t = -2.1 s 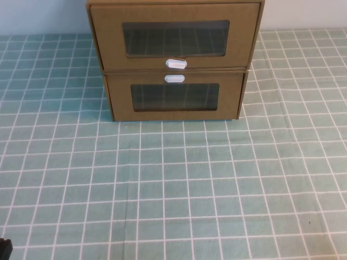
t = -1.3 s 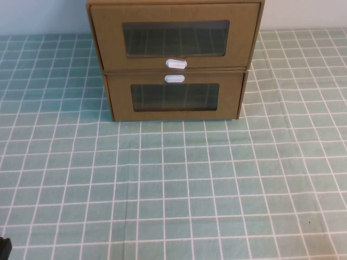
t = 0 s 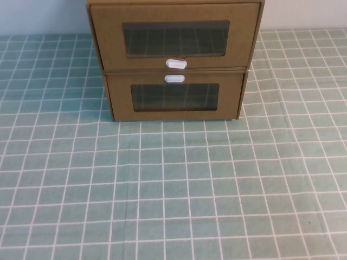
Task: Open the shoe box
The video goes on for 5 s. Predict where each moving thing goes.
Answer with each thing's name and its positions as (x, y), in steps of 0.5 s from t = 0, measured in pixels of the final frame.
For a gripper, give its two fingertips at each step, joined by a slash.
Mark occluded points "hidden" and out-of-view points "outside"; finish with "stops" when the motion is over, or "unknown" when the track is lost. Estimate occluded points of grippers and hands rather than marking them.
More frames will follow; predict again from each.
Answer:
brown cardboard shoe box drawer: (176, 37) (176, 37) (176, 37) (176, 37) (176, 37) (178, 40) (179, 45) (180, 46) (180, 45) (181, 45) (179, 62)
left gripper: outside outside outside outside outside (180, 1)/(177, 3) (189, 2)/(186, 7) (191, 3)/(188, 8) (192, 3)/(189, 8) (194, 3)/(190, 8) (189, 3)/(186, 9)
right gripper: outside outside outside (343, 65)/(344, 42) (275, 150)/(247, 113) (281, 135)/(275, 95) (215, 146)/(230, 70) (189, 131)/(215, 53) (183, 101)/(205, 51) (177, 70)/(196, 50) (172, 109)/(196, 88)

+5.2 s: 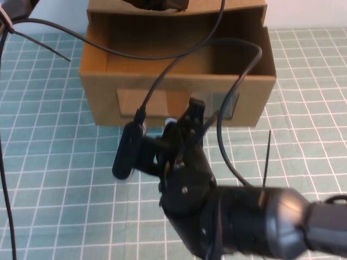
brown cardboard shoe box drawer: (178, 69) (181, 72) (184, 74) stops
left gripper: (188, 3)/(185, 9) outside outside outside outside outside outside outside outside outside (0, 237)/(4, 236)
right gripper: (170, 125)/(196, 103) (142, 168)/(194, 97) (113, 211)/(191, 91) (196, 129)/(236, 38) outside outside outside outside outside outside outside

